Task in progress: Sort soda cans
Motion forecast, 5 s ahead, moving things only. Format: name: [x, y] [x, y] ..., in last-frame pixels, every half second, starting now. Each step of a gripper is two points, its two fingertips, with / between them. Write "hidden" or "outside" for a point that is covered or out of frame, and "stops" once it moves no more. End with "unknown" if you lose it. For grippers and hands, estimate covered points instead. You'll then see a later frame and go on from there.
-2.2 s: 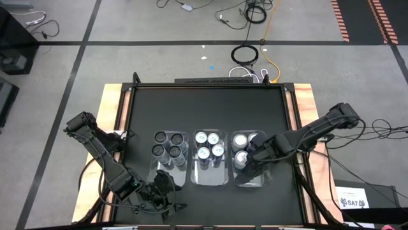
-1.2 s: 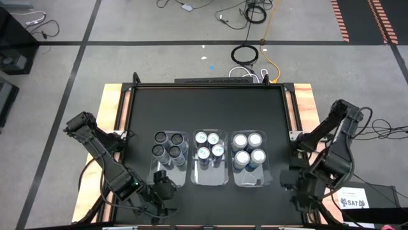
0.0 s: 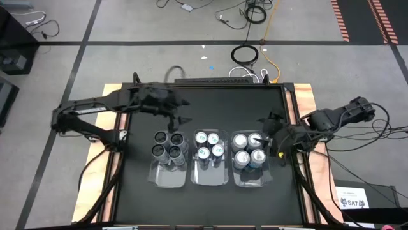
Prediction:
robot's left gripper: [191, 106]/[193, 122] [174, 105]/[178, 119] [168, 114]/[170, 127] [164, 126]/[162, 141] [160, 133]/[157, 148] [161, 132]/[158, 147] [161, 131]/[159, 146] [161, 126]/[160, 141] [161, 123]/[162, 137] stops
robot's right gripper: [253, 139]/[256, 122] [262, 135]/[263, 121] [264, 133]/[265, 118] [265, 134]/[265, 121] [265, 134]/[265, 121] [265, 134]/[265, 121] [265, 134]/[265, 121] [265, 134]/[265, 121] [265, 134]/[265, 121] [265, 135]/[265, 122] [256, 143]/[253, 129]

